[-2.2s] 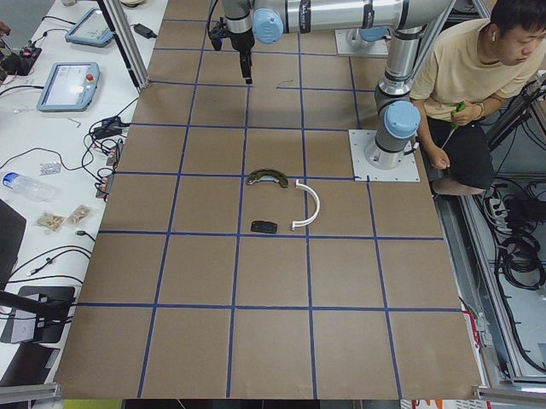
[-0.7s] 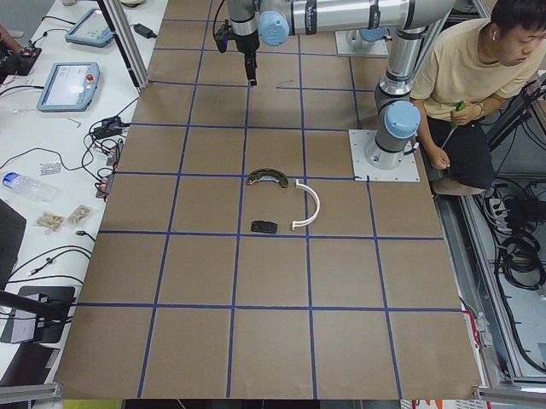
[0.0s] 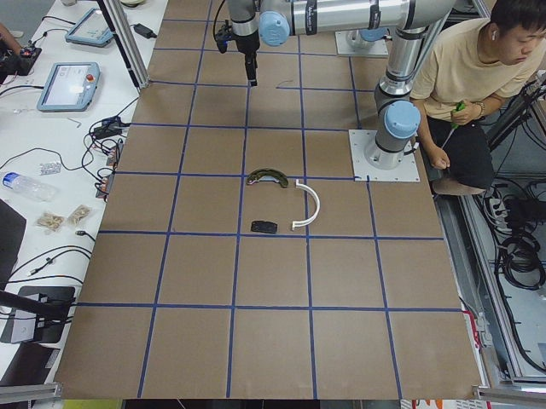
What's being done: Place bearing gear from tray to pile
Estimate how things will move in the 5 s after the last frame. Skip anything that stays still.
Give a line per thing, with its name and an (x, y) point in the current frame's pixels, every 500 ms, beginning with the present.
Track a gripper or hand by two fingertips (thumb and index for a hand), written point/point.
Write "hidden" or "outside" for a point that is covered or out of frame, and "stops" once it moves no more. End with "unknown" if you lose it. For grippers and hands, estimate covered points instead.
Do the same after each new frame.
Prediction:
robot's left gripper: (255, 87)/(255, 70) (255, 87)/(255, 70) (255, 87)/(255, 70) (255, 87)/(255, 71) (257, 87)/(257, 71) (256, 87)/(257, 71) (256, 87)/(256, 71) (251, 85)/(250, 69) (245, 80)/(245, 64) stops
robot's right gripper: outside outside outside outside outside outside outside outside outside outside (238, 2)/outside

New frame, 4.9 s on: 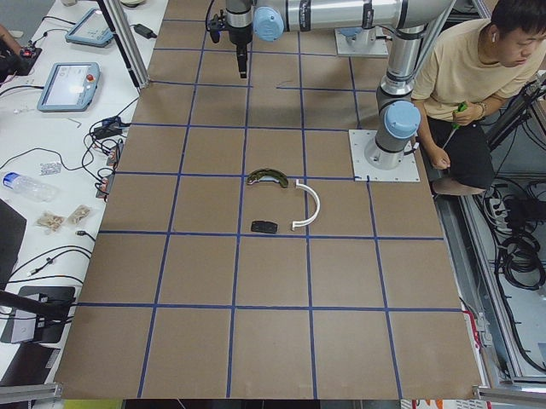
hand on the left: (450, 164)/(445, 168) (450, 165)/(445, 169) (450, 166)/(445, 170) (448, 170)/(443, 176) (446, 173)/(441, 181) (447, 172)/(442, 181) (447, 172)/(442, 181) (448, 172)/(444, 180) (452, 171)/(449, 178) stops
hand on the right: (456, 110)/(453, 117) (461, 111)/(457, 118) (466, 112)/(462, 118) (457, 107)/(453, 113) (446, 102)/(443, 108) (443, 102)/(439, 109) (441, 103)/(437, 109) (448, 105)/(443, 110) (482, 114)/(477, 120) (478, 125)/(474, 131) (474, 126)/(471, 133)
robot's left gripper: (244, 79)/(244, 63) (247, 80)/(246, 64) (249, 82)/(248, 66) (254, 85)/(254, 69) (261, 89)/(261, 74) (262, 90)/(262, 74) (264, 91)/(264, 75) (262, 97)/(262, 81) (250, 96)/(252, 80) (251, 80)/(252, 64) (255, 72)/(253, 57)
robot's right gripper: outside (241, 29)/(241, 26) (254, 67)/(254, 64) (258, 85)/(259, 81) (243, 58)/(244, 48) (241, 11)/outside outside outside outside outside outside

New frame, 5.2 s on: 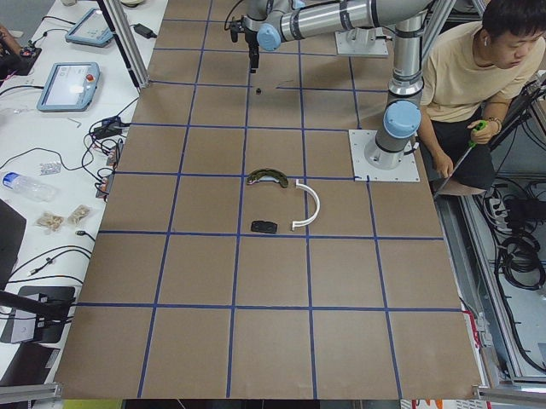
small black bearing gear: (258, 90) (258, 90) (258, 90) (258, 90) (258, 90) (258, 90) (253, 83) (243, 71) (247, 101) (251, 133) (256, 160)
hand on the left: (452, 171)/(449, 177) (453, 163)/(451, 170) (455, 154)/(454, 163) (455, 149)/(455, 159) (453, 154)/(452, 162) (451, 158)/(449, 165) (450, 153)/(448, 160) (452, 141)/(448, 148) (456, 123)/(454, 131) (461, 104)/(460, 113) (482, 96)/(481, 106)
hand on the right: (473, 125)/(470, 133) (472, 122)/(468, 129) (470, 118)/(467, 125) (470, 117)/(466, 123) (471, 120)/(467, 127) (472, 124)/(469, 130) (464, 117)/(461, 124) (450, 104)/(446, 110) (455, 101)/(452, 108) (462, 100)/(459, 108) (469, 92)/(467, 101)
robot's left gripper: (253, 74)/(251, 60) (255, 88)/(254, 75) (257, 92)/(256, 79) (259, 93)/(259, 81) (259, 93)/(259, 86) (259, 93)/(259, 88) (255, 88)/(255, 84) (244, 73)/(245, 69) (246, 88)/(247, 84) (254, 135)/(256, 130) (262, 187)/(264, 182)
robot's right gripper: outside outside outside outside outside outside outside (246, 11)/(246, 9) (242, 41)/(243, 38) (250, 71)/(252, 68) (264, 92)/(265, 89)

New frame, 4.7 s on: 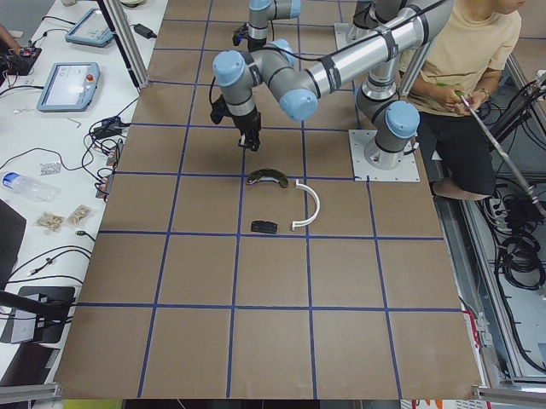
small black bearing gear: (253, 149) (259, 171) (265, 192) stops
hand on the left: (463, 95)/(463, 104) (501, 98)/(499, 108) (538, 102)/(535, 112) (535, 103)/(531, 113) (524, 105)/(520, 114) (514, 106)/(509, 114) (509, 107)/(504, 116) (504, 109)/(499, 117) (507, 111)/(502, 119) (519, 113)/(516, 122) (531, 116)/(529, 125)
hand on the right: (466, 99)/(462, 107) (472, 86)/(472, 94) (479, 74)/(482, 81) outside outside outside outside outside outside outside outside
robot's left gripper: (257, 168)/(259, 163) (263, 192)/(265, 186) (261, 190)/(266, 178) (258, 146)/(263, 128) (265, 104)/(263, 89) (263, 101)/(262, 87) (264, 105)/(264, 91) (264, 105)/(264, 95) (262, 99)/(261, 96) (253, 88)/(254, 84) (251, 110)/(252, 106)
robot's right gripper: (259, 85)/(261, 82) (262, 93)/(265, 87) (243, 66)/(249, 55) (239, 12)/(243, 1) outside outside outside outside outside outside outside

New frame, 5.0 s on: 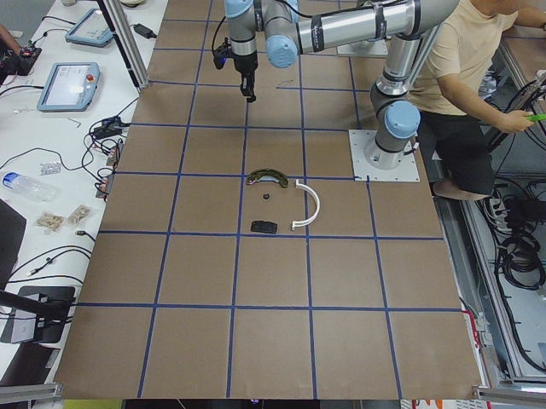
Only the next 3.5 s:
small black bearing gear: (251, 100) (262, 147) (272, 190) (276, 194) stops
hand on the left: (531, 116)/(530, 125) outside outside outside outside outside outside (529, 95)/(530, 105)
robot's left gripper: (251, 112)/(252, 108) (263, 173)/(265, 168) (272, 191)/(273, 186) (271, 193)/(274, 184) (263, 179)/(270, 161) (252, 108)/(252, 90) (251, 73)/(251, 57) (248, 64)/(248, 48)

